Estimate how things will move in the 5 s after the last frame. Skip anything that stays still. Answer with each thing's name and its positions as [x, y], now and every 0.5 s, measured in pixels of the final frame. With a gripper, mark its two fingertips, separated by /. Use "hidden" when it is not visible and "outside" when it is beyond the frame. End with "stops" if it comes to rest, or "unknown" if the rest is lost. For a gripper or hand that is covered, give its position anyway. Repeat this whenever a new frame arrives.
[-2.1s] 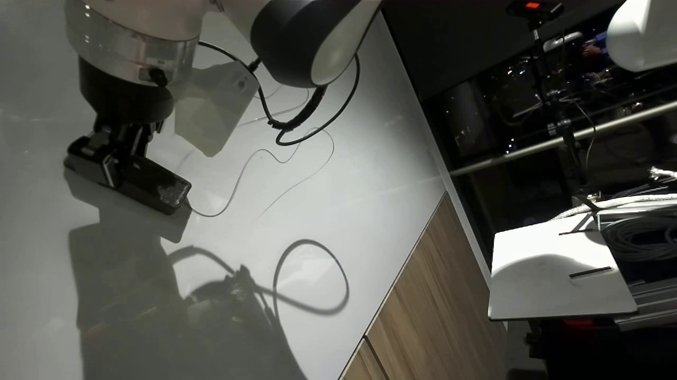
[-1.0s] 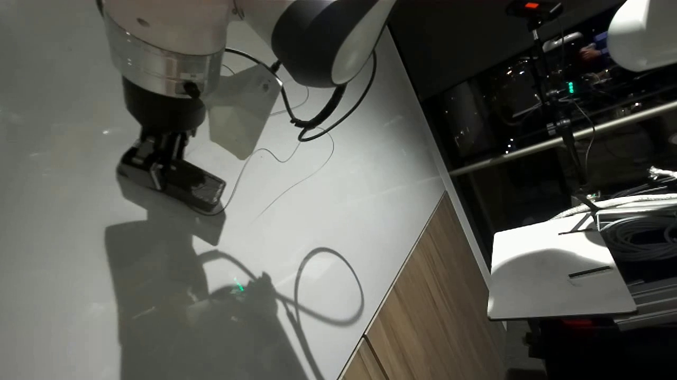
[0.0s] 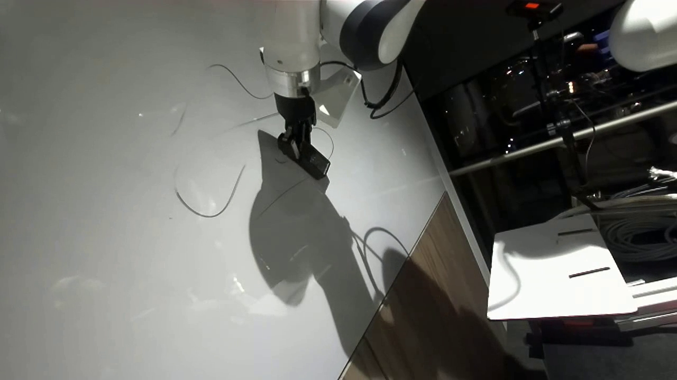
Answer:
black whiteboard eraser: [305, 156] [290, 95] [285, 35] [294, 56] [295, 77] [250, 92] [193, 92] [170, 102] [160, 134] [170, 157] [211, 146]
gripper: [305, 144]/[297, 159] [285, 81]/[276, 94] [289, 18]/[279, 26] [311, 37]/[302, 45] [299, 70]/[290, 78] [256, 84]/[244, 93] [180, 74]/[162, 86] [175, 79]/[158, 94] [159, 129]/[142, 149] [163, 140]/[148, 161] [214, 131]/[206, 150]

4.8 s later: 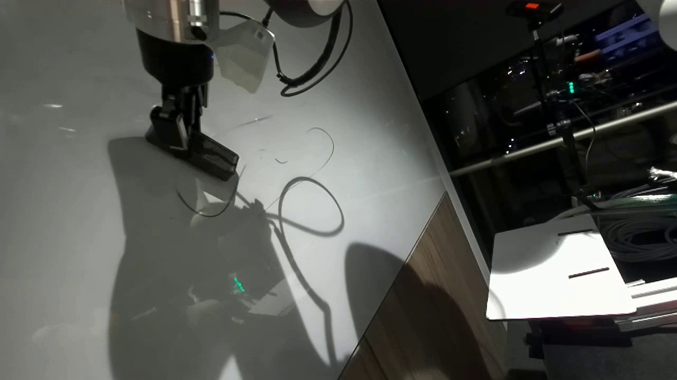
black whiteboard eraser: [194, 153] [236, 135] [279, 117] [311, 110] [341, 104] [322, 116] [296, 144] [247, 159] [214, 173] [186, 188] [186, 200]
gripper: [193, 135]/[184, 155] [239, 122]/[232, 141] [277, 106]/[271, 122] [327, 93]/[320, 106] [357, 92]/[349, 102] [323, 107]/[314, 116] [298, 134]/[288, 144] [251, 146]/[237, 158] [217, 156]/[200, 172] [182, 176]/[163, 199] [181, 182]/[164, 204]

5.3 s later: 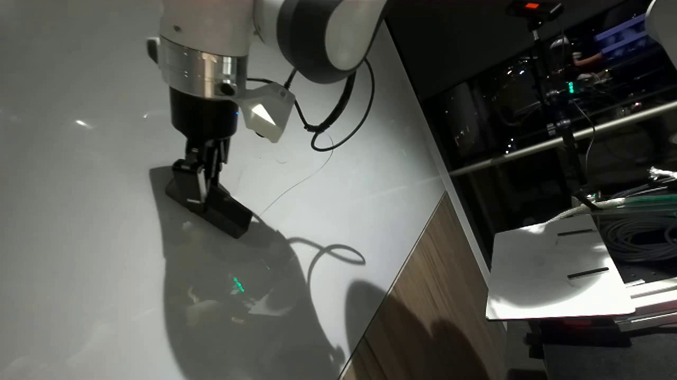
black whiteboard eraser: [209, 206] [277, 199] [316, 165] [338, 147] [333, 132] [329, 124] [327, 130] [318, 140] [307, 152] [289, 164] [247, 185]
gripper: [210, 191]/[199, 210] [275, 191]/[271, 208] [312, 156]/[310, 171] [337, 137]/[334, 151] [332, 125]/[328, 139] [326, 113]/[322, 128] [324, 118]/[320, 134] [323, 130]/[318, 146] [311, 139]/[307, 156] [288, 149]/[281, 167] [254, 164]/[240, 182]

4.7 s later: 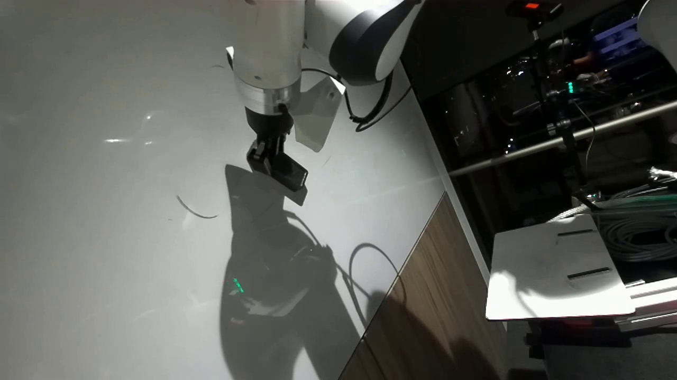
black whiteboard eraser: [277, 169] [232, 193] [178, 219] [147, 225] [182, 197] [270, 173] [371, 178] [452, 183] [486, 216] [503, 232] [512, 242]
gripper: [277, 153]/[268, 172] [243, 171]/[226, 189] [193, 208]/[168, 231] [158, 211]/[128, 237] [188, 181]/[166, 202] [273, 154]/[259, 170] [375, 167]/[365, 181] [446, 172]/[442, 184] [475, 204]/[474, 216] [498, 228]/[500, 242] [498, 235]/[499, 249]

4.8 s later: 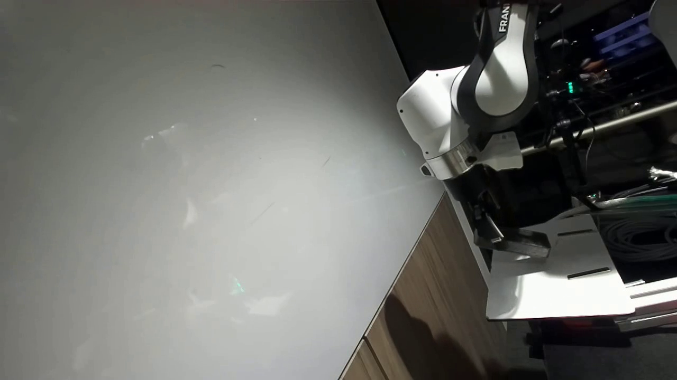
black whiteboard eraser: [513, 242] [511, 243] [509, 245] [508, 246] [509, 250] [508, 255] stops
gripper: [502, 233]/[503, 247] [496, 235]/[496, 249] [495, 236]/[494, 250] [500, 239]/[499, 253] [502, 239]/[502, 254] [500, 231]/[500, 256] [500, 230]/[499, 255] [508, 230]/[511, 259] stops

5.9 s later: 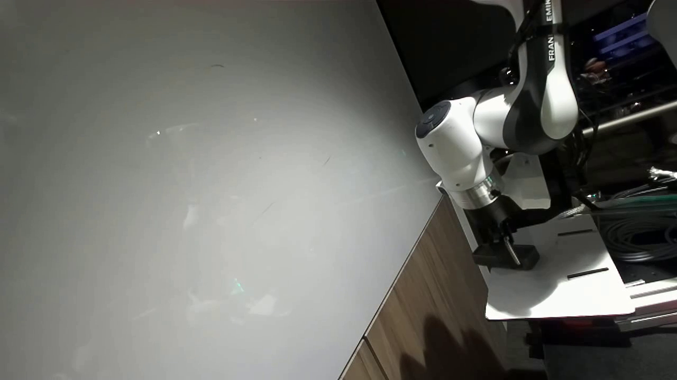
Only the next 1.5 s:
gripper: [512, 233]/[517, 265] [512, 228]/[514, 260] [512, 226]/[513, 257] [502, 223]/[502, 254]

